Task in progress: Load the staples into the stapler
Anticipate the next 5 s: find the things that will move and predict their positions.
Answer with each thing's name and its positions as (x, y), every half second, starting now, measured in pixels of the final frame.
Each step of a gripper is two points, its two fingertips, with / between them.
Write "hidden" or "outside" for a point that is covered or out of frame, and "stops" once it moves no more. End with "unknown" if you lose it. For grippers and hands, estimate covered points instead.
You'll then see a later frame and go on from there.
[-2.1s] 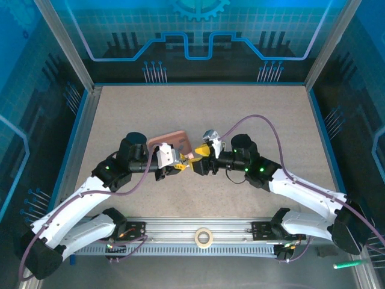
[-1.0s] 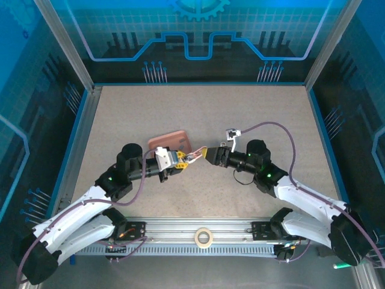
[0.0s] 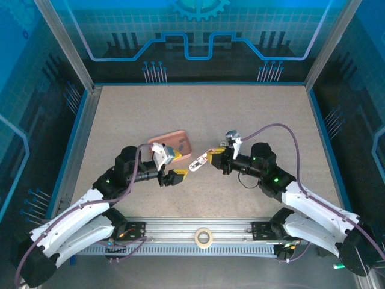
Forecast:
pink and white stapler: (202, 160) (202, 161) (203, 162) (202, 162) (199, 157) (195, 153) (194, 152) (194, 152) (206, 157) (229, 157) (239, 154)
robot's left gripper: (181, 156)/(188, 171) (188, 164)/(193, 174) (196, 169)/(199, 177) (199, 171)/(200, 176) (199, 170)/(200, 173) (193, 161)/(195, 163) (191, 160)/(193, 162) (190, 162)/(192, 164) (183, 159)/(194, 165) (177, 161)/(191, 166) (177, 160)/(191, 165)
robot's right gripper: (208, 154)/(210, 152) (208, 160)/(209, 157) (206, 161)/(207, 158) (206, 159)/(206, 156) (205, 160)/(207, 151) (200, 154)/(211, 149) (193, 151)/(203, 150) (194, 149)/(199, 149) (205, 150)/(209, 150) (237, 147)/(241, 147) (237, 146)/(241, 146)

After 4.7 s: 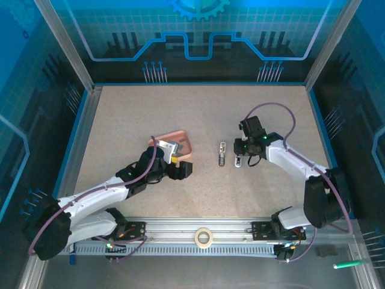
robot's left gripper: (177, 160)/(192, 165) (176, 161)/(191, 166) (176, 161)/(191, 166) (175, 159)/(190, 163) (164, 143)/(180, 142) (168, 139)/(178, 140) (167, 143)/(174, 144) (166, 145)/(172, 147) (164, 147)/(170, 148) (165, 149)/(170, 150) (165, 150)/(169, 151)
robot's right gripper: (238, 148)/(242, 148) (236, 147)/(241, 147) (239, 149)/(243, 149) (236, 148)/(247, 148) (226, 140)/(238, 140) (220, 140)/(232, 141) (220, 133)/(232, 134) (219, 132)/(231, 133) stops

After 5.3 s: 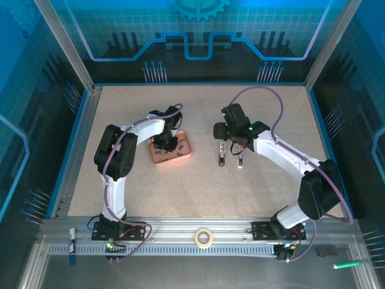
gray staple strip: (165, 151) (166, 151) hidden hidden hidden (194, 182) (194, 182) hidden hidden hidden hidden
robot's left gripper: (166, 150)/(168, 151) (172, 149)/(174, 149) (189, 163)/(191, 164) (191, 181)/(193, 181) (191, 180)/(198, 183) (185, 157)/(197, 159) (159, 151)/(173, 150) (152, 147)/(166, 145) stops
robot's right gripper: (218, 130)/(229, 131) (222, 129)/(233, 130) (232, 138)/(243, 139) (238, 152)/(249, 155) (240, 162)/(252, 165) (229, 172)/(240, 174) (198, 179)/(208, 179) (188, 183)/(197, 183) (190, 183)/(197, 183) stops

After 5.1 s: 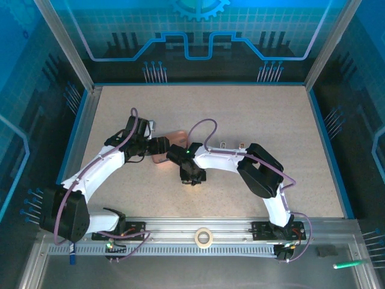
robot's left gripper: (153, 148)/(167, 146) (160, 147)/(173, 145) (175, 133)/(187, 134) stops
robot's right gripper: (192, 182)/(195, 182) (198, 169)/(202, 169) (221, 159)/(224, 159) stops

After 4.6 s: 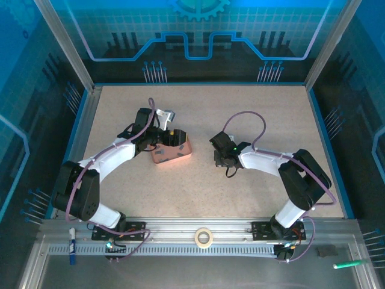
pink tray of staples: (170, 147) (170, 147) (170, 147) (170, 147) (170, 147) (171, 147) (174, 148) (181, 151) (185, 153) stops
gray staple strip: (181, 147) (181, 147) (181, 147) (181, 147) hidden hidden hidden hidden hidden (195, 156) (195, 156)
robot's left gripper: (174, 134)/(186, 137) (174, 134)/(186, 137) (174, 134)/(186, 137) (173, 134)/(186, 134) (184, 141)/(196, 141) (188, 149)/(201, 149) (194, 154)/(207, 155) (201, 159)/(214, 162) (204, 162)/(217, 165) (194, 144)/(208, 147) (164, 136)/(178, 131)
robot's right gripper: (222, 158)/(225, 158) (221, 159)/(225, 159) (221, 153)/(226, 153) (212, 153)/(219, 152) (213, 155)/(222, 155) (218, 156)/(226, 157) (222, 156)/(230, 157) (224, 158)/(233, 158) (225, 159)/(234, 160) (219, 159)/(229, 159) (196, 153)/(205, 154)

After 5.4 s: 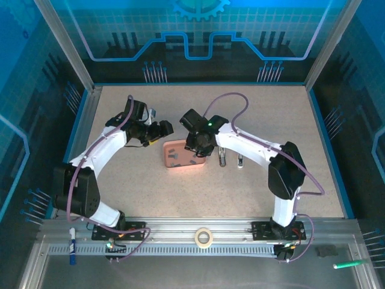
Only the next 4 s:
robot's left gripper: (158, 140)/(172, 133) (152, 142)/(166, 135) (151, 142)/(165, 135) (151, 142)/(164, 135) stops
robot's right gripper: (191, 148)/(199, 151) (191, 150)/(198, 154) (191, 149)/(197, 152) (192, 154)/(197, 158) (193, 154)/(197, 158) (194, 155)/(197, 158) (193, 152)/(195, 154) (188, 151)/(191, 152) (203, 165)/(206, 165)

